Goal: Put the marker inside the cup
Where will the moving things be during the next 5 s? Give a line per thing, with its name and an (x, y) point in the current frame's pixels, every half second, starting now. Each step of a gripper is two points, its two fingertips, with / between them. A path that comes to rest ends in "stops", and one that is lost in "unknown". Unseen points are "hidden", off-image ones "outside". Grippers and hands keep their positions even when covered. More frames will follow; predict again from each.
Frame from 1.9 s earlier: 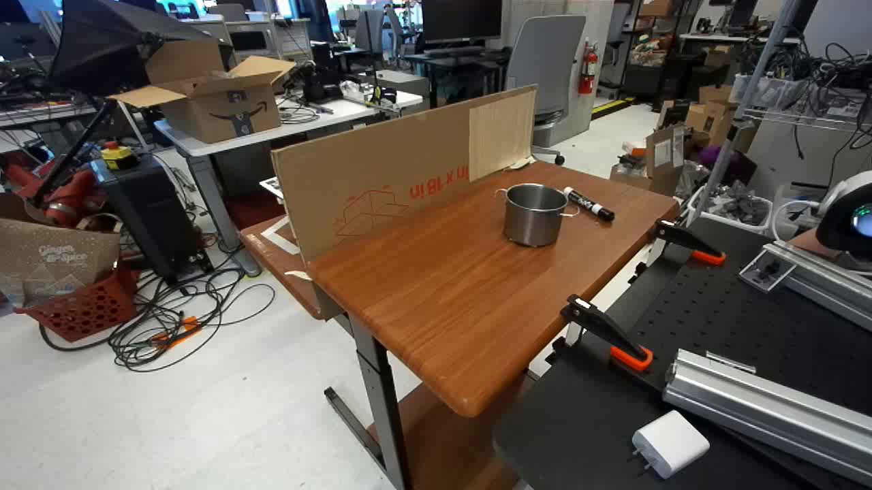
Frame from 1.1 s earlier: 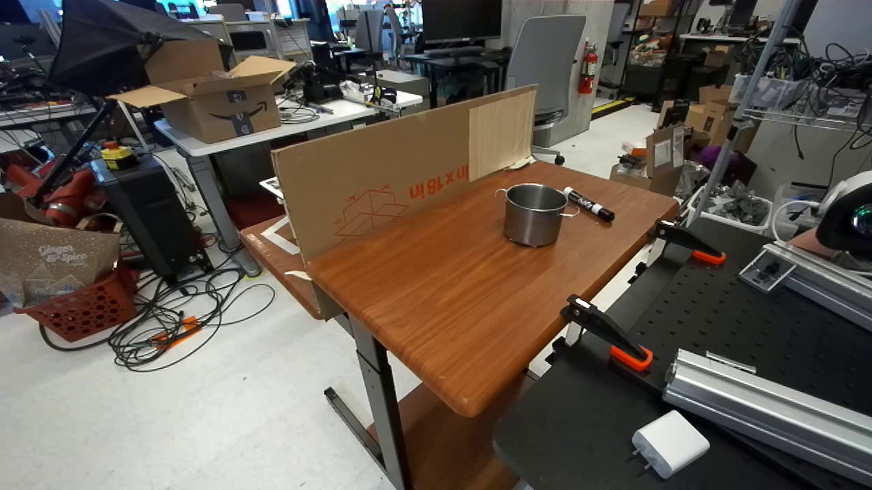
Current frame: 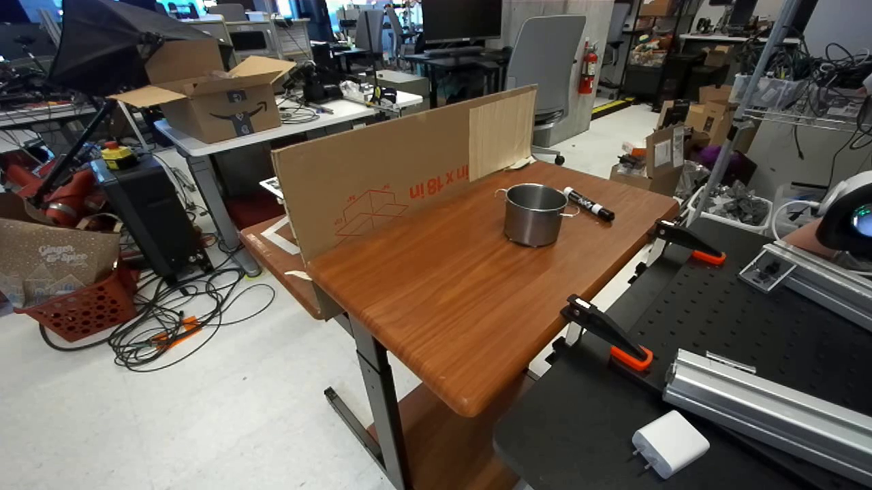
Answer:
gripper: (741, 22)/(724, 5) (741, 22)/(724, 5) (741, 22)/(724, 5) (741, 22)/(724, 5) (722, 45)/(702, 29) (676, 108)/(645, 98) (643, 136)/(604, 133) (614, 162)/(573, 162) (608, 184)/(568, 190) (592, 193)/(565, 198) (580, 195)/(571, 197)

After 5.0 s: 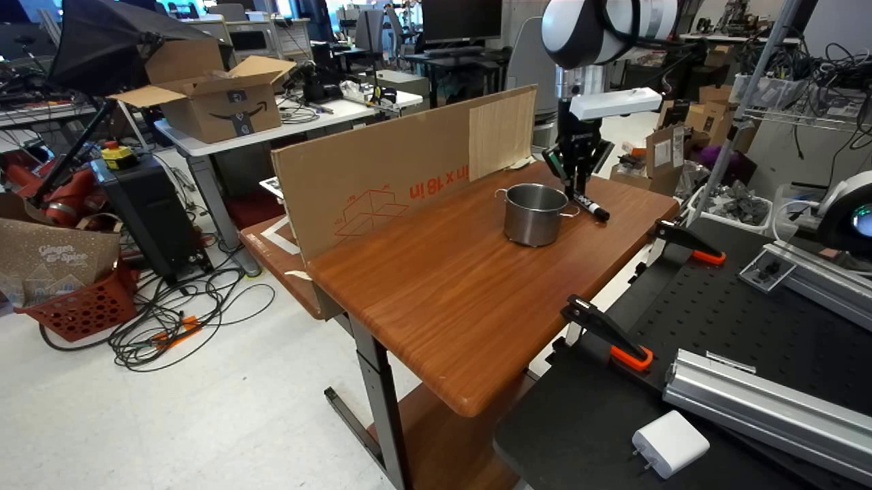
black and white marker: (587, 204) (585, 183) (589, 155) (570, 151) (552, 147) (540, 153) (525, 169) (527, 183) (528, 197) (532, 202) (532, 203)
gripper: (580, 195)/(571, 197) (578, 173)/(569, 174) (581, 138)/(572, 139) (562, 125)/(553, 125) (542, 123)/(532, 123) (531, 129)/(521, 129) (515, 147)/(505, 148) (514, 160)/(505, 162) (515, 174)/(506, 177) (523, 173)/(500, 179) (534, 164)/(493, 176)

